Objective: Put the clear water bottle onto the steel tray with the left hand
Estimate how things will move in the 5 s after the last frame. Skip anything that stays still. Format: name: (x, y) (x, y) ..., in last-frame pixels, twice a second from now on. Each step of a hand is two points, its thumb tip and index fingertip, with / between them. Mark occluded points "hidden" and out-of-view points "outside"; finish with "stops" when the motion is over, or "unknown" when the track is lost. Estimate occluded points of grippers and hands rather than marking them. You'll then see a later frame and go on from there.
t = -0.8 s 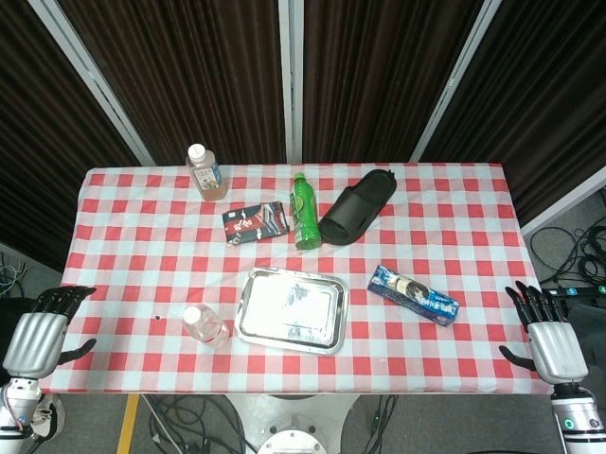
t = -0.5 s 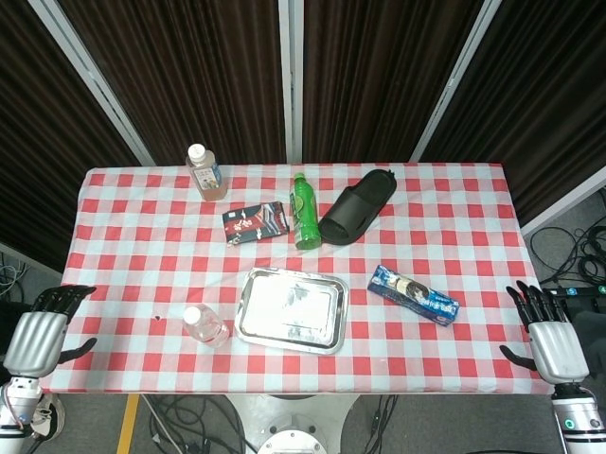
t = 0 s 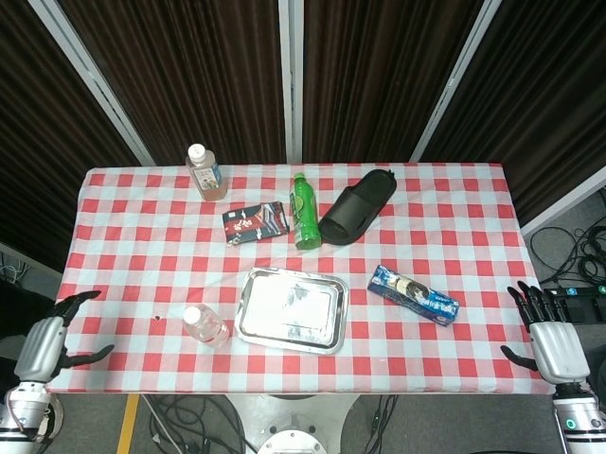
clear water bottle with white cap: (206, 325) (206, 325) (206, 325) (206, 325) (206, 325) (207, 324) (199, 300) (192, 259) (192, 246) (199, 252) (194, 249)
left robot hand: (114, 346)/(100, 292) (159, 351)/(145, 296) (187, 351)/(175, 295) (199, 349)/(190, 292) (208, 346)/(203, 292) (211, 339)/(209, 300) (204, 312)/(201, 281) (200, 269)/(193, 238) (200, 255)/(192, 224) (207, 261)/(200, 230) (201, 256)/(194, 224)
right robot hand: (502, 347)/(508, 288) (503, 346)/(508, 288) (507, 344)/(515, 286) (507, 344)/(516, 285) (508, 343)/(518, 284) (509, 342)/(519, 284) (510, 342)/(520, 283) (509, 342)/(519, 283) stops

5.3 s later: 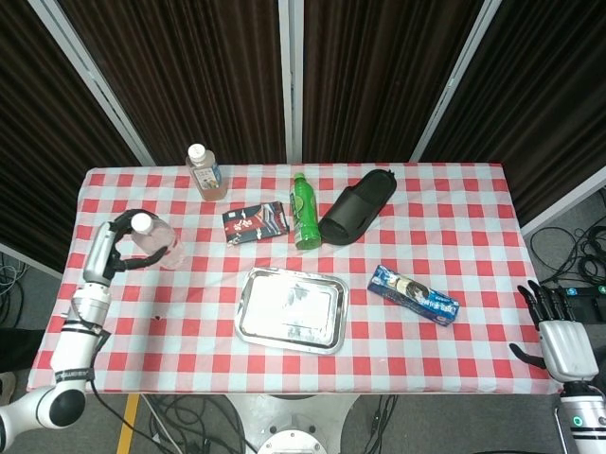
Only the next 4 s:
clear water bottle with white cap: (158, 241) (199, 254) (234, 273) (267, 295) (265, 302) (261, 306) (257, 311) stops
left robot hand: (167, 248)/(156, 217) (203, 261)/(196, 230) (239, 280)/(235, 248) (271, 300)/(269, 268) (269, 308)/(267, 276) (264, 314)/(262, 281) (264, 321)/(262, 280) (268, 317)/(266, 263) (271, 304)/(269, 243)

